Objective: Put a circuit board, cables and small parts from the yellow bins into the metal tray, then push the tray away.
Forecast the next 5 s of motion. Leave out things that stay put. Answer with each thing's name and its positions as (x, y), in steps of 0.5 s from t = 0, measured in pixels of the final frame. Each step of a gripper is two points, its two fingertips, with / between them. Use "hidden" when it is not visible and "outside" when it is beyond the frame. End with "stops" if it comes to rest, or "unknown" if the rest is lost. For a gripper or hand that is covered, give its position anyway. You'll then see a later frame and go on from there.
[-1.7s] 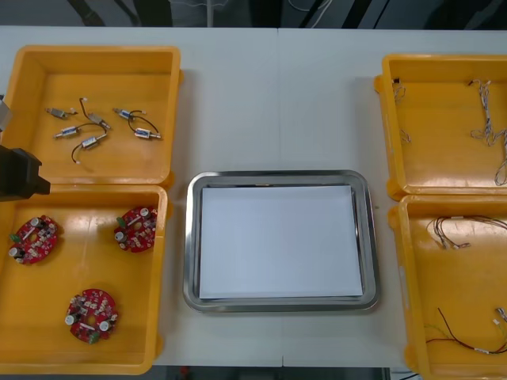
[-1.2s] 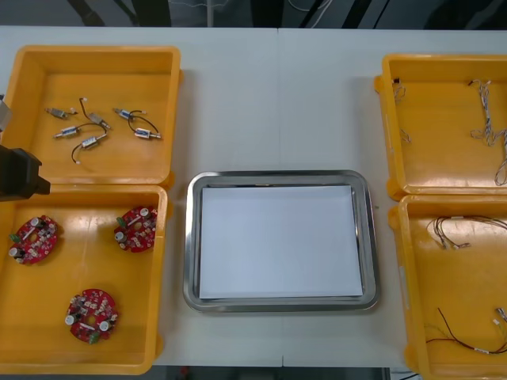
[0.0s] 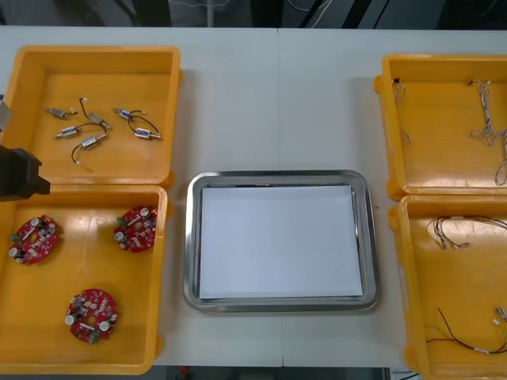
left gripper: (41, 163)/(49, 188) (41, 163)/(49, 188) (41, 163)/(49, 188) (41, 163)/(49, 188) (41, 163)/(49, 188) (45, 170)/(53, 195) (51, 189)/(60, 211) (58, 223)/(68, 241) (64, 258)/(73, 271) (71, 285)/(77, 294) (79, 300)/(82, 306)
right gripper: outside outside outside outside outside outside outside (495, 310)/(505, 325) (489, 317)/(503, 332) (485, 315)/(499, 332) (482, 314)/(495, 332)

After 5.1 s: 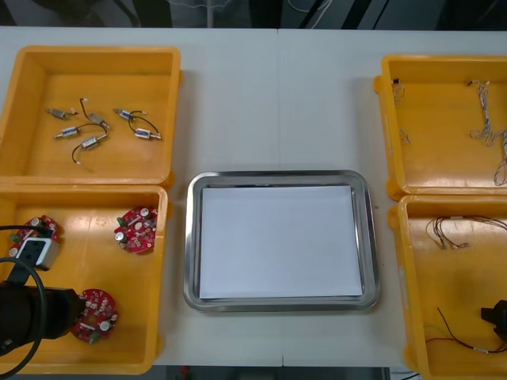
round red circuit board: (92, 316) (92, 316) (92, 316) (92, 316) (91, 316) (91, 317) (89, 309) (87, 297) (84, 285) (81, 272) (81, 272)
multicoloured wire harness: (476, 335) (475, 332) (475, 326) (476, 309) (475, 287) (474, 269) (474, 265) stops
left gripper: (81, 299)/(84, 306) (80, 305)/(83, 311) (83, 312)/(86, 318) (82, 313)/(86, 320) (81, 313)/(84, 319) (80, 313)/(83, 319) (77, 303)/(80, 310) (73, 288)/(76, 294) (71, 274)/(73, 281) (68, 260)/(71, 268) (71, 262)/(78, 277)
right gripper: (482, 314)/(495, 332) (492, 313)/(495, 330) (502, 303)/(505, 319) outside outside outside outside outside outside outside (499, 253)/(505, 278)

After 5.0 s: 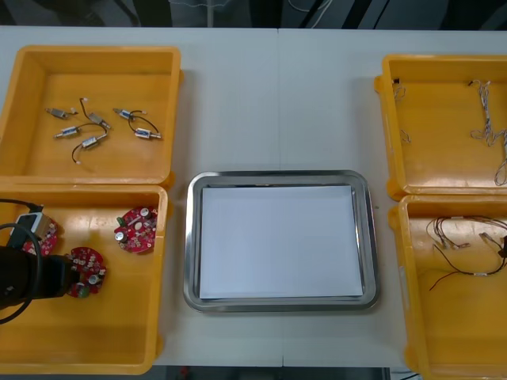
round red circuit board: (81, 272) (81, 272) (81, 272) (81, 272) (81, 272) (81, 272) (81, 272) (82, 272) (76, 275) (67, 260) (75, 240)
multicoloured wire harness: (473, 262) (473, 262) (473, 262) (473, 262) (473, 262) (475, 265) (491, 272) (502, 273) (504, 257) (493, 247) (478, 241)
left gripper: (71, 262)/(78, 277) (74, 262)/(84, 278) (74, 272)/(85, 285) (73, 282)/(87, 292) (78, 291)/(93, 300) (80, 290)/(96, 299) (85, 288)/(101, 297) (84, 285)/(95, 295) (77, 288)/(87, 296) (70, 273)/(79, 281) (79, 252)/(89, 260)
right gripper: (499, 253)/(505, 278) (478, 256)/(499, 286) (475, 259)/(493, 289) (471, 262)/(487, 292) (468, 263)/(482, 292) (469, 272)/(475, 282) (496, 274)/(499, 280) outside outside outside (491, 229)/(493, 237)

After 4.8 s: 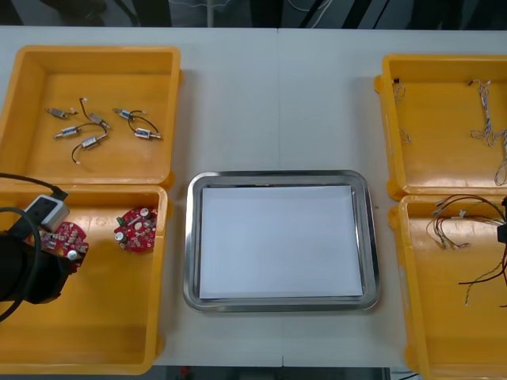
round red circuit board: (62, 248) (94, 227) (127, 207) (167, 209) (202, 227) (221, 245) (228, 257) (231, 261) stops
multicoloured wire harness: (485, 242) (468, 240) (450, 237) (446, 235) (447, 234) (447, 234) (446, 235) (446, 236) (446, 236) (429, 242) (401, 251)
left gripper: (66, 261)/(75, 268) (100, 239)/(110, 246) (134, 217)/(144, 224) (175, 218)/(184, 225) (210, 237)/(219, 244) (227, 257)/(237, 264) (233, 269)/(243, 276) (235, 273)/(245, 280) (234, 272)/(248, 282) (223, 253)/(241, 265) (207, 221)/(226, 233)
right gripper: (498, 230)/(500, 238) (480, 228)/(483, 235) (462, 225)/(466, 232) (456, 224)/(460, 231) (457, 224)/(461, 231) (456, 225)/(460, 232) (456, 226)/(460, 233) (455, 226)/(459, 234) (455, 226)/(459, 234) (436, 229)/(439, 236) (404, 233)/(404, 241)

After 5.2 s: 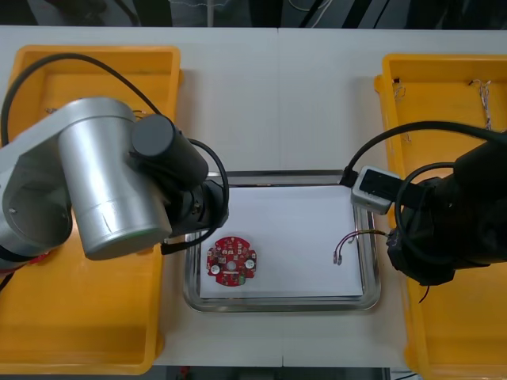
multicoloured wire harness: (390, 255) (367, 260) (346, 264) (333, 266) (322, 268) stops
left gripper: (200, 208)/(219, 221) (152, 173)/(168, 186) (109, 144)/(123, 156) (94, 135)/(106, 149) (80, 128)/(91, 144) (71, 128)/(82, 144) (78, 125)/(90, 139) (83, 128)/(96, 143) (86, 134)/(98, 148) (87, 137)/(99, 151) (88, 139)/(100, 153)
right gripper: (391, 234)/(390, 242) (362, 240)/(362, 248) (337, 244)/(336, 252) (320, 247)/(320, 255) (305, 250)/(305, 258) (302, 250)/(301, 260) (304, 242)/(302, 264) (328, 207)/(326, 230) (378, 158)/(377, 178) (447, 126)/(463, 140) outside

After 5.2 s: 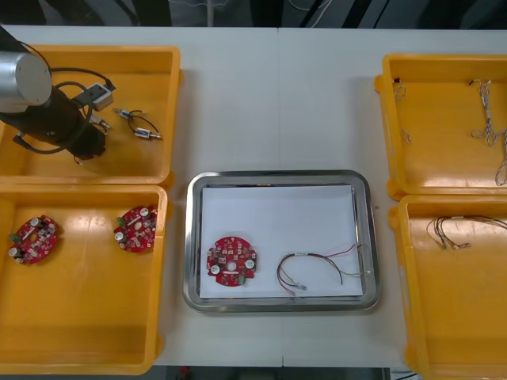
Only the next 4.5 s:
small silver solenoid with black lead: (90, 145) (90, 145) (90, 142) (87, 139) (79, 137) (112, 144) (165, 173) (203, 193) (216, 207) (223, 215)
left gripper: (89, 140)/(100, 154) (90, 141)/(97, 148) (90, 138)/(97, 145) (87, 135)/(93, 143) (79, 133)/(85, 141) (112, 139)/(118, 146) (164, 168)/(171, 175) (202, 188)/(208, 196) (215, 202)/(222, 209) (222, 211)/(228, 218)
right gripper: outside outside outside outside (500, 144)/(505, 156) (497, 149)/(505, 161) (494, 160)/(505, 171) (488, 165)/(504, 177) (489, 163)/(502, 176) (489, 164)/(499, 173)

